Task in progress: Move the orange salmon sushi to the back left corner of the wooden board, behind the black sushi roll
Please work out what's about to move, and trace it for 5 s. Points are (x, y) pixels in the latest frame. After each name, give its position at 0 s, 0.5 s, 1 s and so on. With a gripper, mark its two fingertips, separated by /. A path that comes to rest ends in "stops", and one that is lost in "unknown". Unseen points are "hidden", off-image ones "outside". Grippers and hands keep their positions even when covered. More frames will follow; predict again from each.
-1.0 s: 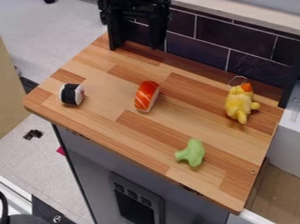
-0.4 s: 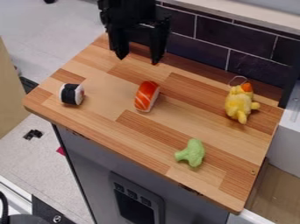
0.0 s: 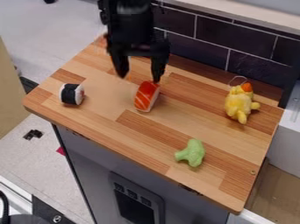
orange salmon sushi: (147, 96) (146, 96) (144, 96) (144, 94) (143, 90) (138, 81) (123, 64) (110, 58) (103, 60) (102, 64) (102, 64)
black robot gripper: (122, 78)/(156, 82) (122, 97)/(154, 102) (127, 101)/(156, 106) (133, 95)/(157, 100) (135, 89)/(157, 93) (130, 80)/(153, 84) (114, 63)/(138, 68) (101, 58)/(124, 61) (93, 61)/(117, 64) (88, 67)/(117, 69) (88, 64)/(118, 65)

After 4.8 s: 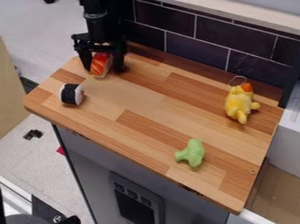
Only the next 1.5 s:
black robot gripper: (88, 71)/(118, 72) (88, 53)/(118, 55) (108, 57)/(141, 61) (130, 65)/(165, 73)

